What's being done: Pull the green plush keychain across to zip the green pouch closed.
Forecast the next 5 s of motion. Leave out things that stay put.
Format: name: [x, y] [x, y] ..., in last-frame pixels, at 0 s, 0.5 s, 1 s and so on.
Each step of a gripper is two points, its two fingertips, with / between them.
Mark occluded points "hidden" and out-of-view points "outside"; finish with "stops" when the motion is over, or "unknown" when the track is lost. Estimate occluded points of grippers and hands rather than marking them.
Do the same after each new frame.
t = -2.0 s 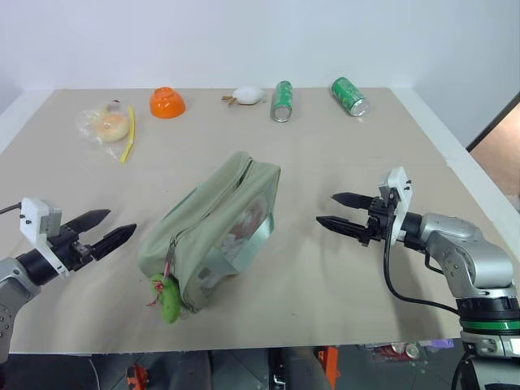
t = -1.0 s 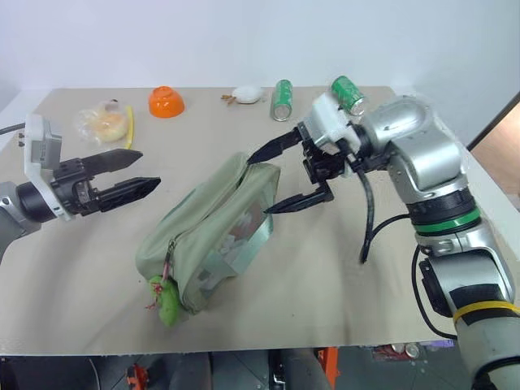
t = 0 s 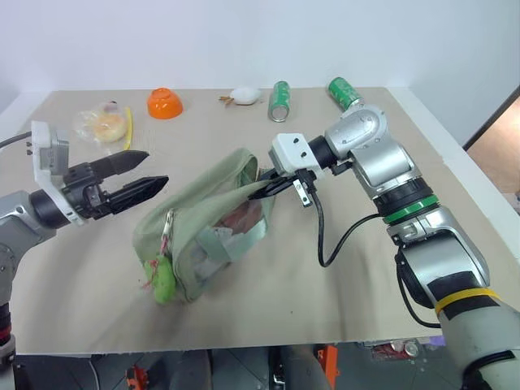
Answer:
green zippered pouch: [205, 225] [231, 194] [255, 184] [255, 173] [251, 180] stops
green plush keychain: [162, 279] [166, 217] [183, 197] [180, 179] [178, 190] [176, 189] [176, 189] [176, 189] [176, 189] [176, 186] [163, 125]
left gripper: [149, 154]/[169, 178] [144, 154]/[164, 173] [134, 160]/[154, 184] [145, 165]/[163, 190] [163, 158]/[180, 189] [141, 154]/[158, 173] [155, 161]/[171, 184] [157, 172]/[175, 191] [159, 191]/[179, 205] [176, 187]/[181, 191] [154, 129]/[158, 133]
right gripper: [251, 191]/[248, 198] [275, 176]/[272, 182] [292, 175]/[288, 180] [288, 170]/[285, 175] [281, 163]/[275, 197] [323, 154]/[316, 180] [314, 163]/[302, 184] [309, 170]/[303, 180] stops

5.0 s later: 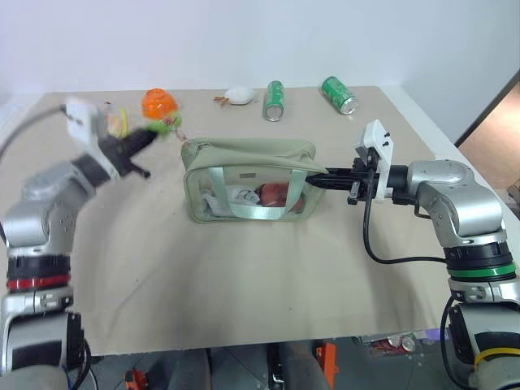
green plush keychain: [163, 125] [232, 119] [251, 145] [251, 147] [249, 147] stops
left gripper: [154, 129]/[158, 133] [217, 112]/[223, 120] [217, 120]/[229, 141] [176, 121]/[193, 146] [179, 167]/[191, 186] [189, 164]/[198, 175] [194, 173]/[199, 177] stops
right gripper: [309, 174]/[305, 180] [308, 174]/[304, 180] [308, 175]/[304, 181] [308, 175]/[304, 180] [307, 175]/[303, 180] [307, 175]/[303, 181] [316, 165]/[309, 176] [311, 143]/[301, 165] [269, 128]/[262, 157] [248, 130]/[243, 162] [243, 135]/[239, 163]

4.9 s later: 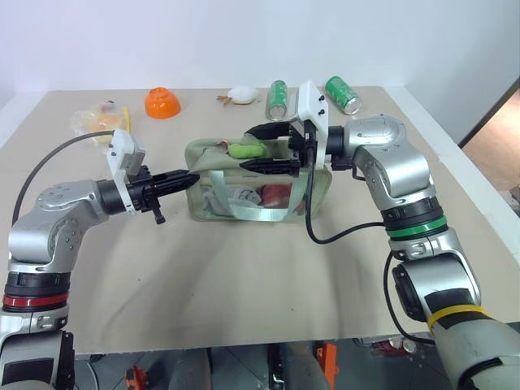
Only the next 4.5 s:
green zippered pouch: [256, 180] [256, 180] [258, 180] [262, 180] [265, 178] [266, 179] [266, 177] [265, 179] stops
green plush keychain: [247, 150] [246, 149] [265, 137] [269, 115] [238, 99] [275, 107] [318, 105] [375, 160] [355, 184] [336, 208]
right gripper: [244, 133]/[239, 165] [242, 141]/[239, 154] [269, 120]/[264, 131] [273, 96]/[267, 109] [238, 81]/[233, 95] [276, 89]/[272, 101] [318, 85]/[314, 97] [374, 148]/[370, 155] [354, 175]/[351, 182] [334, 203]/[332, 210]

